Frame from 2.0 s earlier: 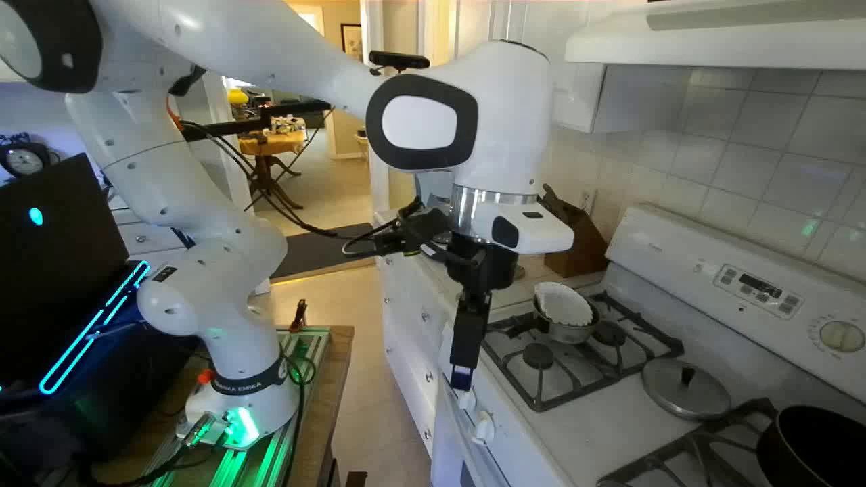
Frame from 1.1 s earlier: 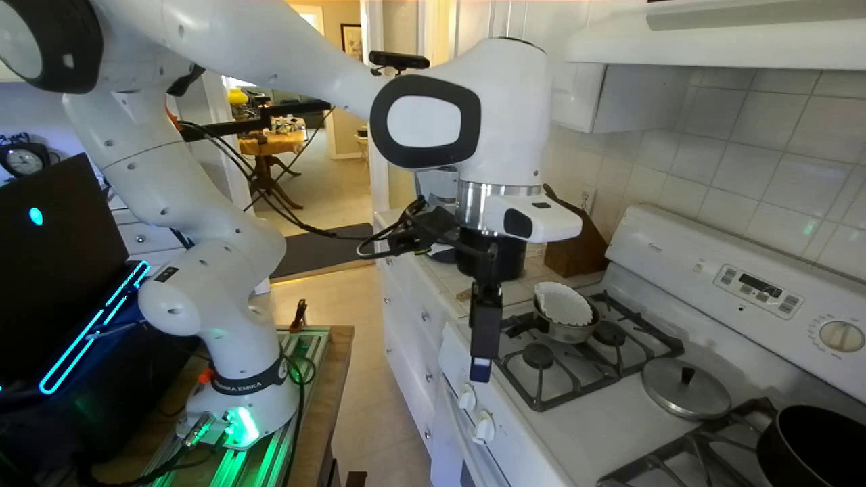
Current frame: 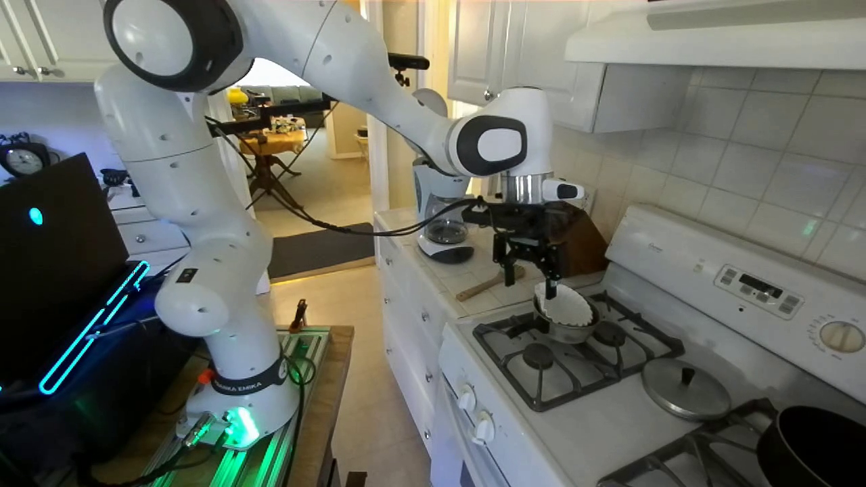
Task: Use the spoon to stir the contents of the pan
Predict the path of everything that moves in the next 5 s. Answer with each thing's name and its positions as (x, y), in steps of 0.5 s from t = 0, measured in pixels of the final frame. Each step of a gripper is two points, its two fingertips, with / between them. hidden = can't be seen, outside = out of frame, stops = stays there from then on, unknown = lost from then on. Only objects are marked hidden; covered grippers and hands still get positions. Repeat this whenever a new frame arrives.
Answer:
gripper: (552, 298)/(514, 286) (555, 293)/(517, 283) (560, 295)/(523, 284) (560, 272)/(524, 266) (530, 260)/(499, 256) (526, 249)/(494, 247) (515, 247)/(487, 241) (500, 253)/(475, 245) (500, 252)/(476, 244) (510, 264)/(484, 256) (502, 273)/(479, 262)

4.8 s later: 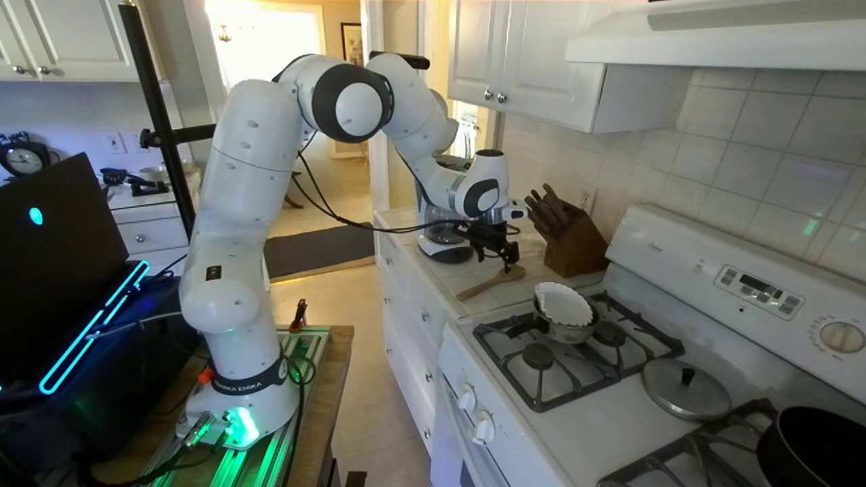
wooden slotted spoon: (492, 281) (492, 281) (492, 281) (492, 281) (492, 281) (492, 281) (494, 279) (504, 269) (515, 262) (528, 260) (548, 253)
gripper: (507, 271)/(483, 261) (499, 278)/(478, 266) (493, 293)/(472, 281) (481, 297)/(460, 285) (476, 300)/(456, 288) (471, 302)/(456, 292) (469, 296)/(463, 292) (478, 289)/(472, 285) (485, 279)/(478, 273) (493, 279)/(488, 272) (510, 269)/(504, 262)

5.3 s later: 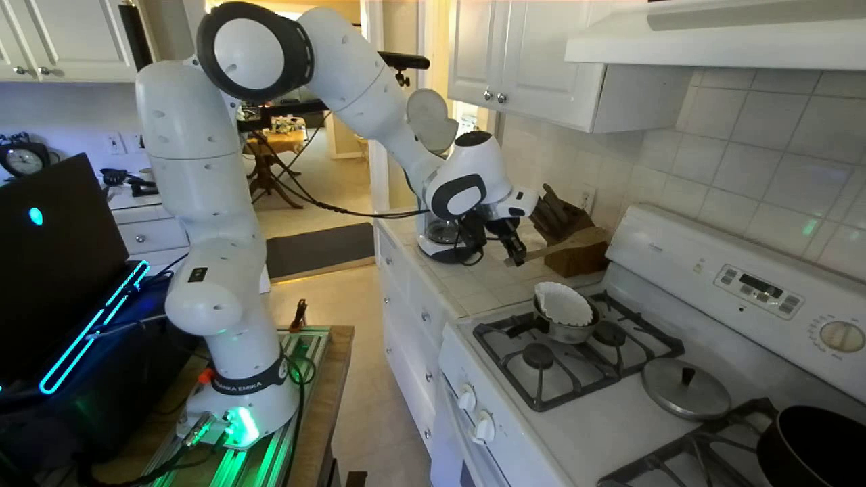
wooden slotted spoon: (562, 245) (566, 236) (570, 227) (572, 219) (574, 211) (570, 206) (547, 213) (540, 219) (544, 225) (554, 232) (561, 246)
gripper: (520, 264)/(514, 257) (521, 252)/(517, 244) (522, 246)/(518, 237) (520, 244)/(516, 236) (507, 223)/(507, 213) (506, 211)/(507, 199) (482, 220)/(483, 208) (481, 215)/(483, 204) (486, 219)/(489, 209) (491, 219)/(494, 209) (511, 220)/(518, 212)

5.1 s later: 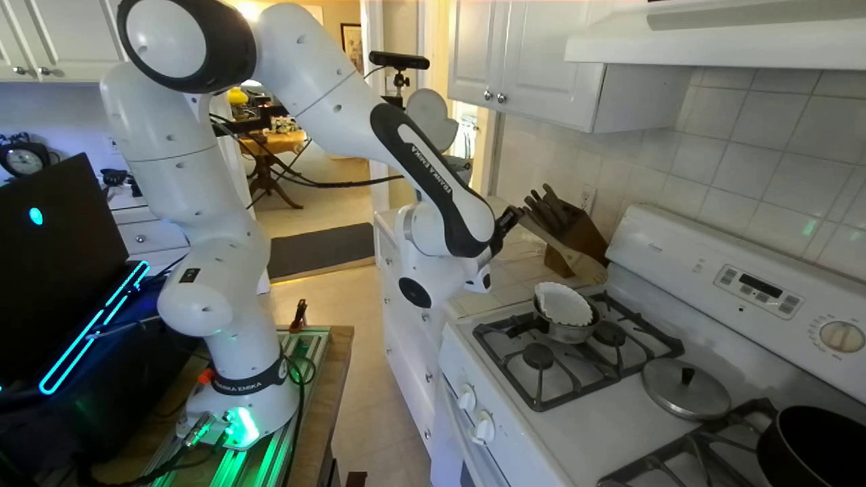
wooden slotted spoon: (562, 249) (544, 266) (541, 284) (556, 285) (551, 276) (558, 282) (562, 284) (559, 280) (561, 285) (564, 283) (552, 274)
gripper: (512, 221)/(519, 213) (507, 227)/(517, 223) (512, 240)/(523, 238) (530, 244)/(540, 242) (520, 231)/(530, 230) (532, 239)/(542, 237) (538, 242)/(549, 240) (527, 234)/(537, 232) (531, 240)/(541, 238) (535, 237)/(545, 235) (521, 229)/(531, 227)

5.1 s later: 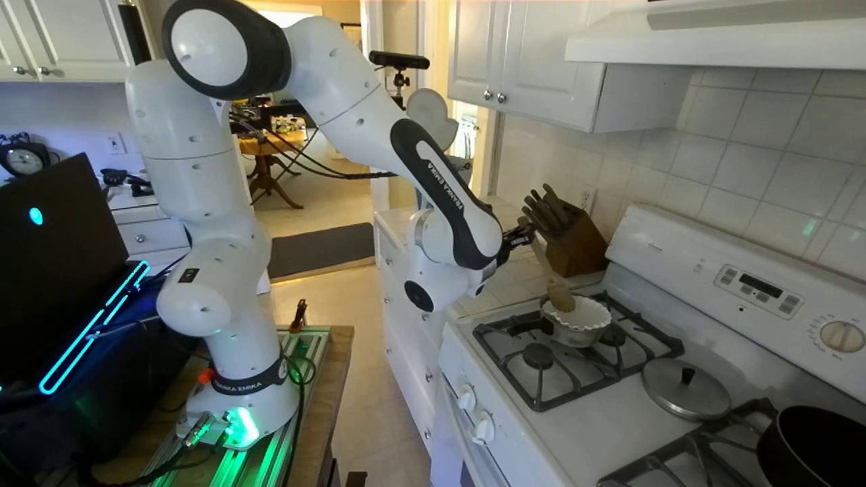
wooden slotted spoon: (551, 273) (554, 284) (559, 283) (551, 287) (556, 298) (550, 292) (564, 296) (549, 272) (521, 247) (507, 248) (514, 246)
gripper: (520, 230)/(530, 228) (525, 241)/(535, 240) (530, 236)/(540, 234) (518, 250)/(527, 248) (520, 272)/(530, 271) (511, 263)/(521, 261) (525, 266)/(535, 264) (511, 248)/(520, 245) (475, 231)/(481, 224) (462, 239)/(466, 229) (467, 244)/(470, 233)

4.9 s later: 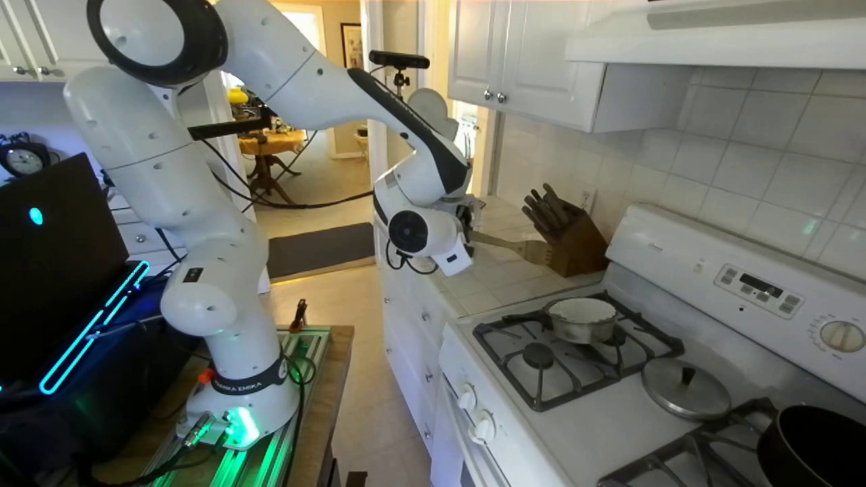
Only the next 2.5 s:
wooden slotted spoon: (511, 246) (522, 248) (509, 263) (503, 276) (508, 283) (513, 289)
gripper: (465, 241)/(468, 231) (478, 251)/(477, 240) (468, 268)/(466, 258) (462, 283)/(460, 274) (468, 283)/(466, 274) (472, 296)/(471, 287)

